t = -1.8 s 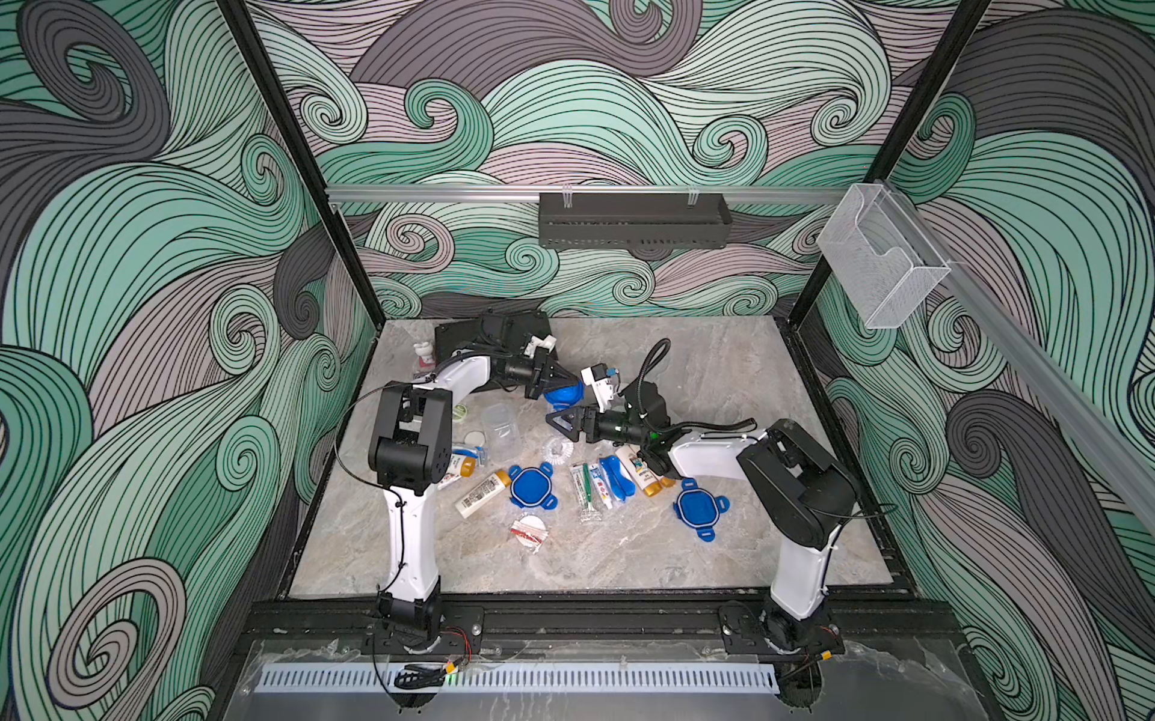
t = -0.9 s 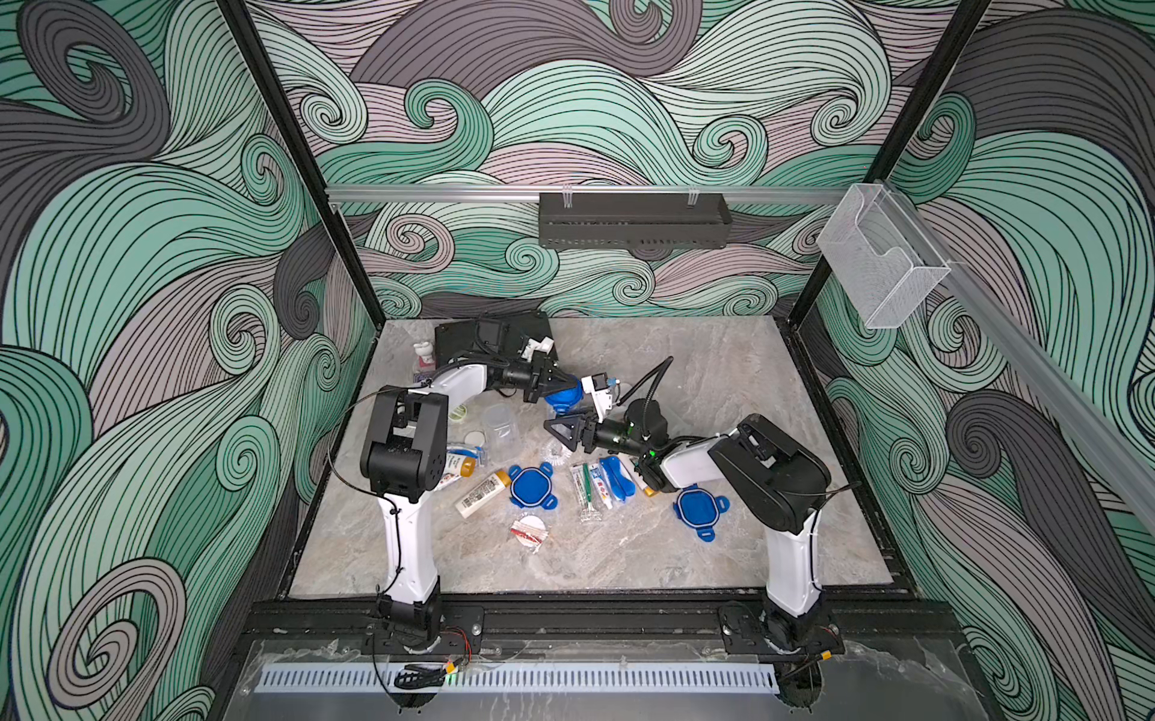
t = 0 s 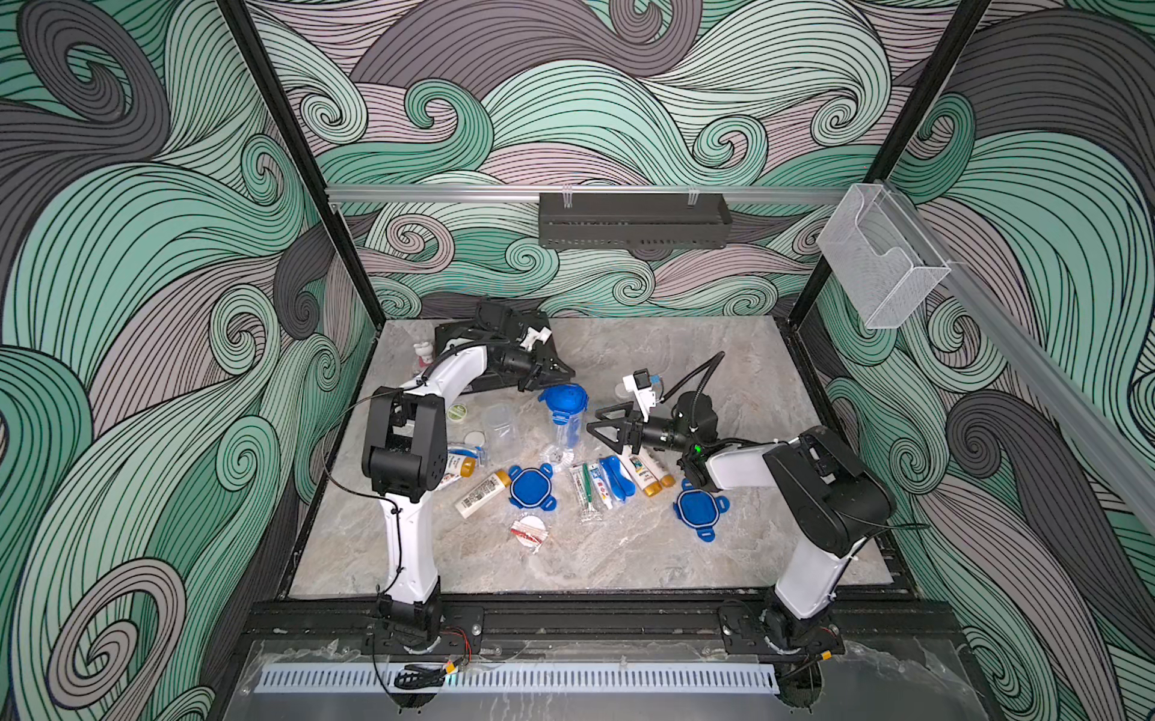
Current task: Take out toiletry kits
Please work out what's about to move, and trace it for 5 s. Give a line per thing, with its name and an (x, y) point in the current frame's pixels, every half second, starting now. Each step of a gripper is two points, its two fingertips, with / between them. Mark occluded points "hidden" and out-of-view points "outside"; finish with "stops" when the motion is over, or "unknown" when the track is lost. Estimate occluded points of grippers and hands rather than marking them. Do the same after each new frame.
robot's left gripper: (569, 379)/(574, 373) (539, 408)/(556, 398) (536, 430)/(553, 420) (543, 413)/(556, 405) (548, 402)/(563, 393) (557, 370)/(566, 363) (577, 393)/(582, 386) (578, 400)/(582, 394) (578, 401)/(580, 398) stops
robot's right gripper: (587, 427)/(595, 414) (573, 387)/(590, 379) (560, 398)/(575, 395) (566, 407)/(580, 404) (576, 424)/(592, 418) (568, 443)/(583, 436) (557, 434)/(573, 431) (552, 422)/(566, 422) (547, 422)/(562, 423) (547, 420)/(562, 420) (580, 403)/(593, 407)

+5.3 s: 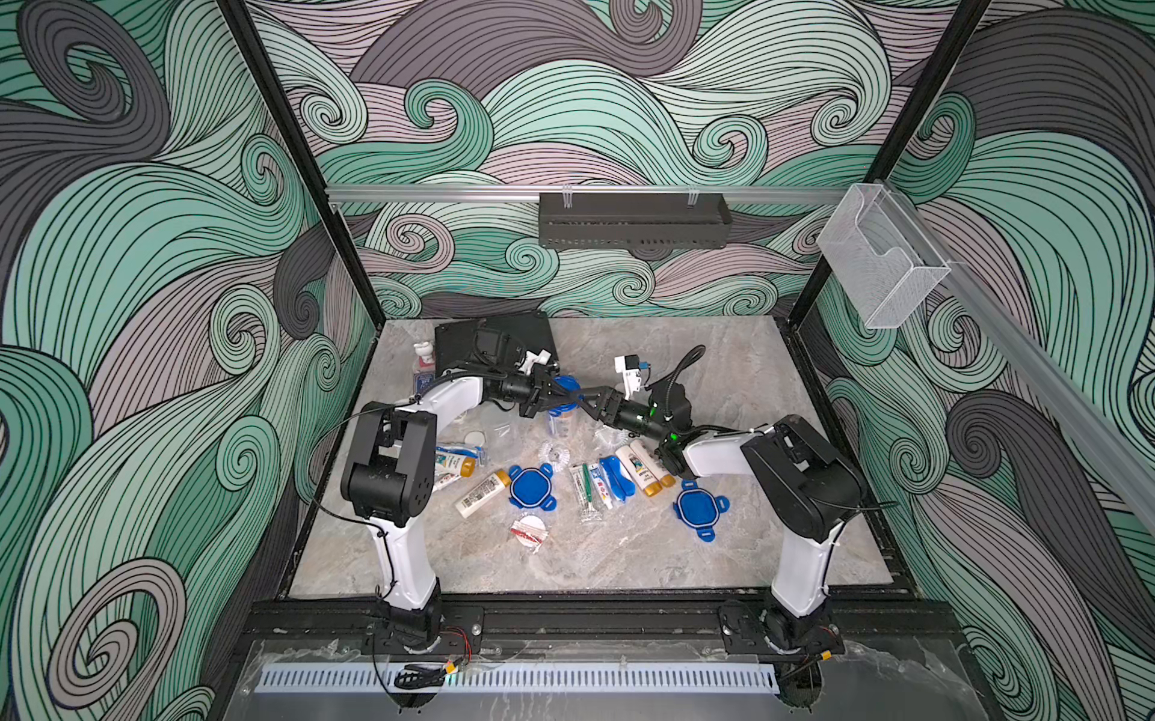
blue clip lid: (563, 391) (563, 391) (563, 391) (565, 391) (561, 390) (556, 389) (552, 388) (551, 424) (550, 461) (549, 490) (549, 490)
robot's left gripper: (573, 401)/(574, 399) (573, 401)/(574, 399) (573, 401)/(574, 399) (571, 401)/(571, 399) (563, 394)/(569, 385) (543, 386)/(551, 379) (528, 408)/(537, 402) (514, 417)/(524, 413) (506, 429)/(519, 424) (493, 434)/(513, 428) (491, 433)/(511, 428)
robot's right gripper: (571, 393)/(582, 400) (571, 394)/(579, 404) (577, 388)/(580, 403) (588, 380)/(587, 392) (591, 381)/(599, 392) (576, 402)/(588, 409) (569, 395)/(575, 398) (555, 439)/(565, 420) (561, 410)/(589, 386) (559, 436)/(584, 409) (543, 414)/(563, 395)

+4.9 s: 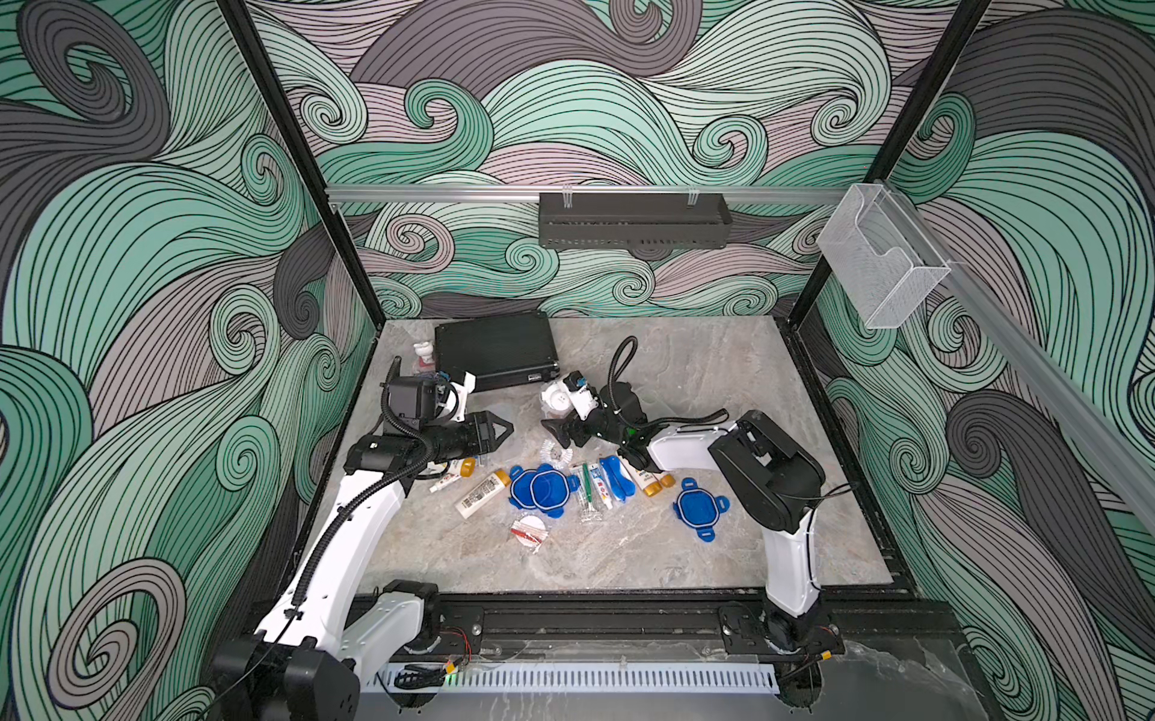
clear plastic container: (558, 409) (565, 397) (663, 389) (686, 398) (694, 390) (696, 388) (694, 389) (688, 391) (679, 406) (671, 400) (668, 397)
white bottle with orange cap: (558, 411) (565, 400) (664, 394) (689, 402) (696, 393) (697, 389) (696, 390) (691, 391) (680, 407) (673, 400) (668, 398)
wrapped toothbrush and comb kit: (554, 413) (558, 406) (655, 385) (683, 389) (690, 381) (692, 379) (691, 382) (686, 386) (679, 402) (671, 397) hidden
robot's left gripper: (492, 433)/(511, 428) (490, 433)/(510, 427) (516, 419)/(540, 414) (622, 408)/(649, 428) (654, 388)/(679, 419) (673, 377)/(692, 398) (666, 378)/(687, 391) (660, 382)/(685, 387) (657, 396)/(681, 397) stops
robot's right gripper: (543, 421)/(567, 397) (555, 395)/(574, 385) (683, 347)/(695, 363) (699, 377)/(702, 402) (704, 368)/(701, 394) (704, 367)/(700, 393) (711, 366)/(704, 404) (734, 382)/(750, 417) (705, 400)/(742, 403) (672, 418)/(704, 390) (651, 410)/(675, 375)

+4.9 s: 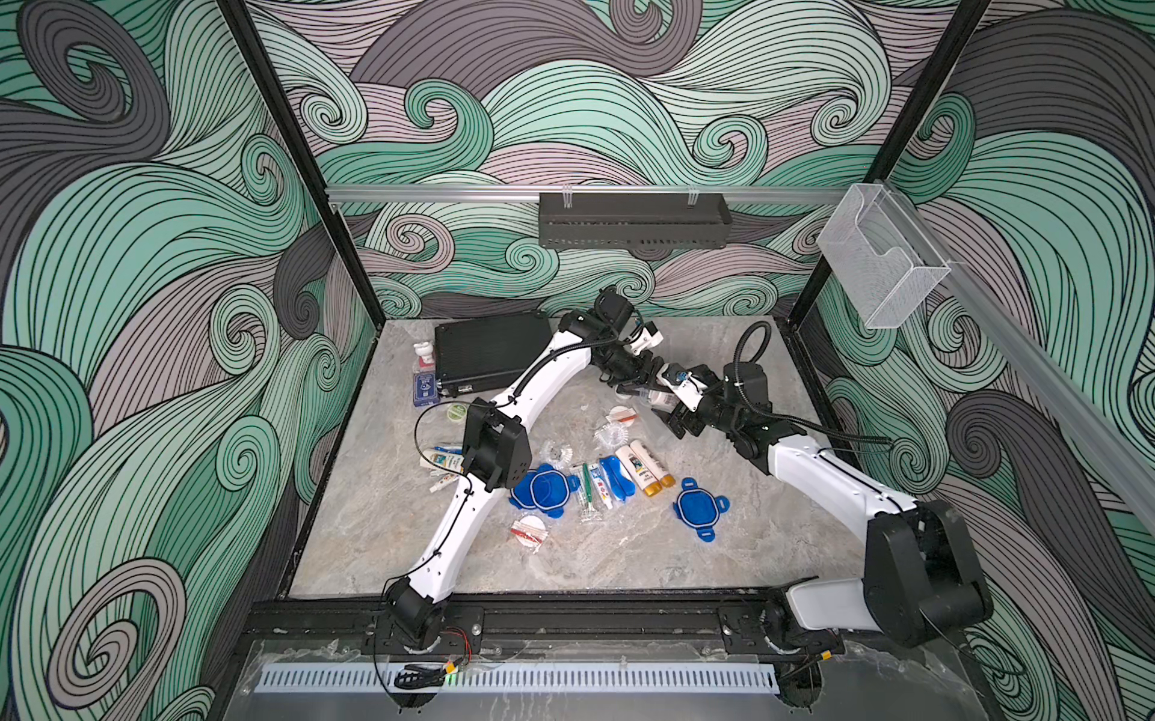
clear plastic container: (668, 397) (668, 397) (713, 377) (731, 378) (734, 381) (723, 380) (727, 399) (731, 395) (732, 386) (729, 396) (720, 373)
white bottle with orange cap: (668, 398) hidden hidden hidden (727, 389) (722, 386) (727, 404) (730, 400) (730, 393) (727, 403) (718, 381)
wrapped toothbrush and comb kit: hidden hidden (711, 375) (730, 371) (735, 371) (726, 367) (729, 386) (733, 383) (734, 375) (732, 382) (724, 356)
robot's left gripper: (655, 394)/(676, 390) (655, 393)/(677, 389) (640, 363)/(675, 360) (572, 380)/(609, 382) (513, 451)/(554, 463) (502, 464)/(543, 476) stops
robot's right gripper: (653, 410)/(679, 375) (652, 404)/(669, 375) (696, 386)/(723, 370) (717, 377)/(747, 373) (727, 367)/(758, 366) (736, 340)/(772, 335) (738, 337)/(774, 331) (736, 333)/(773, 325) (734, 327)/(770, 320) (726, 360)/(759, 357) (746, 332)/(784, 327)

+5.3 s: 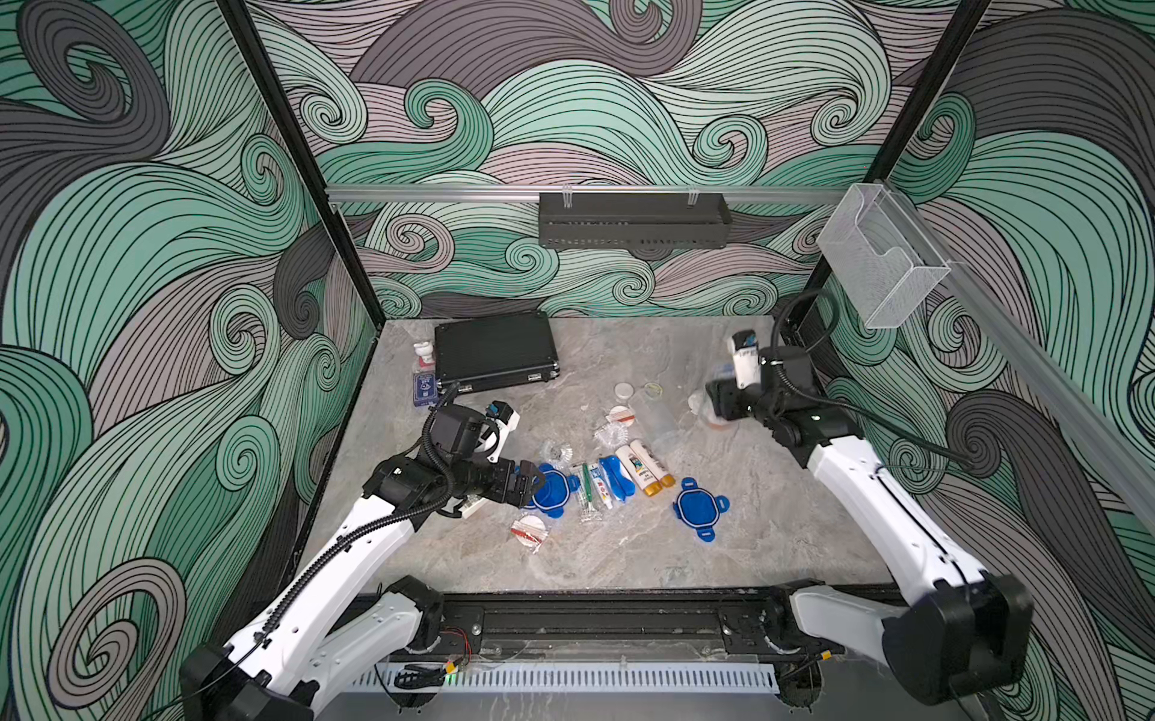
clear plastic container: (722, 397) (718, 378) (714, 359) (721, 394) (729, 400) (733, 379) (738, 389) (744, 400) (723, 400) (716, 404) (731, 391)
white bottle with orange cap: (720, 406) (716, 387) (712, 368) (718, 403) (725, 409) (734, 384) (738, 395) (742, 406) (722, 409) (716, 413) (691, 390)
wrapped toothbrush and comb kit: (724, 382) (721, 362) (719, 343) (725, 379) (736, 384) (729, 370) (734, 380) (738, 391) (723, 390) (716, 397) (673, 385)
robot's left gripper: (501, 467)/(543, 479) (501, 467)/(543, 479) (501, 466)/(543, 479) (501, 466)/(543, 479) (511, 465)/(551, 476) (575, 432)/(605, 445) (607, 420)/(630, 436) (576, 418)/(605, 437) (514, 468)/(547, 490) stops
robot's right gripper: (709, 385)/(741, 379) (705, 389)/(736, 383) (700, 398)/(730, 390) (692, 367)/(723, 357) (725, 382)/(756, 384) (755, 355)/(771, 376) (735, 359)/(733, 386) (752, 375)/(775, 393) (706, 412)/(737, 410) (703, 383)/(735, 378) (707, 416)/(737, 415)

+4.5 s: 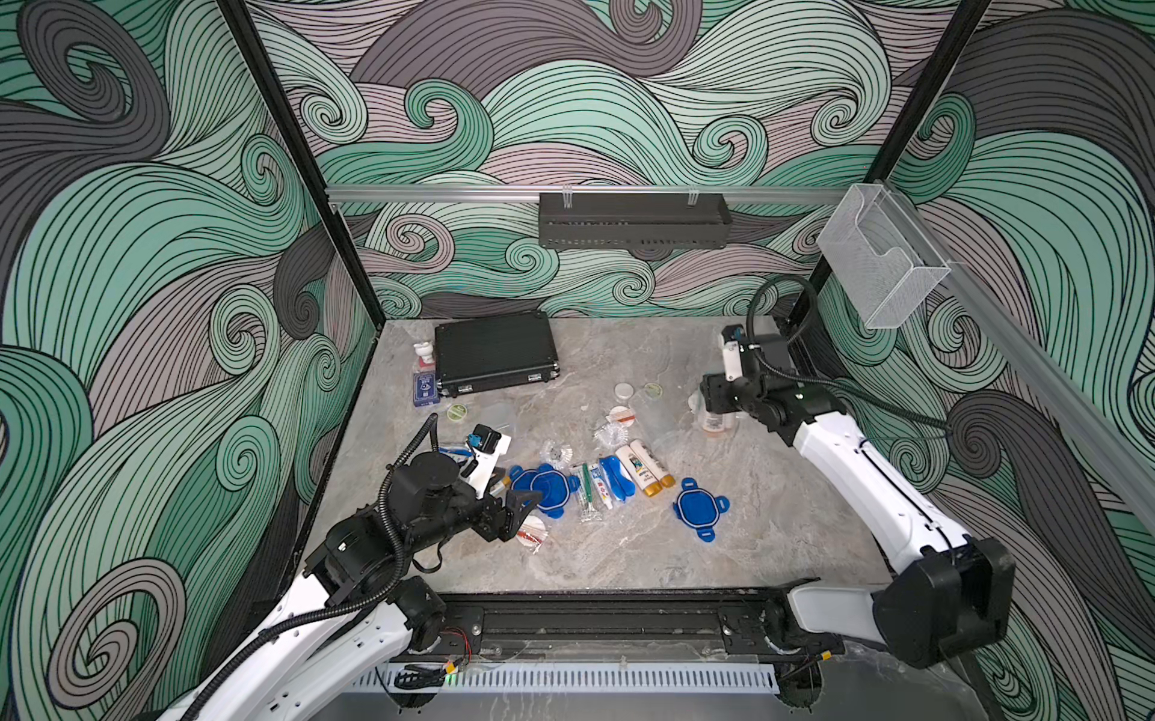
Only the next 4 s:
clear plastic container: (716, 404) (731, 391) (733, 399) (736, 414) (744, 421) (744, 424) (732, 422) (717, 419) (702, 416)
white bottle with orange cap: (716, 413) (691, 390) (681, 380) stops
wrapped toothbrush and comb kit: (716, 397) (673, 385) (655, 380) stops
robot's left gripper: (506, 473)/(540, 494) (507, 474)/(542, 495) (504, 472)/(541, 493) (490, 465)/(536, 484) (454, 435)/(507, 435) (435, 426)/(487, 419) (413, 430)/(461, 421) (424, 419)/(469, 418) (422, 419)/(465, 415)
robot's right gripper: (703, 383)/(735, 378) (707, 416)/(737, 415) (732, 390)/(766, 393) (721, 400)/(770, 405) (772, 408)/(825, 426) (767, 438)/(813, 464) (769, 434)/(813, 459) (735, 419)/(781, 429) (724, 407)/(769, 412)

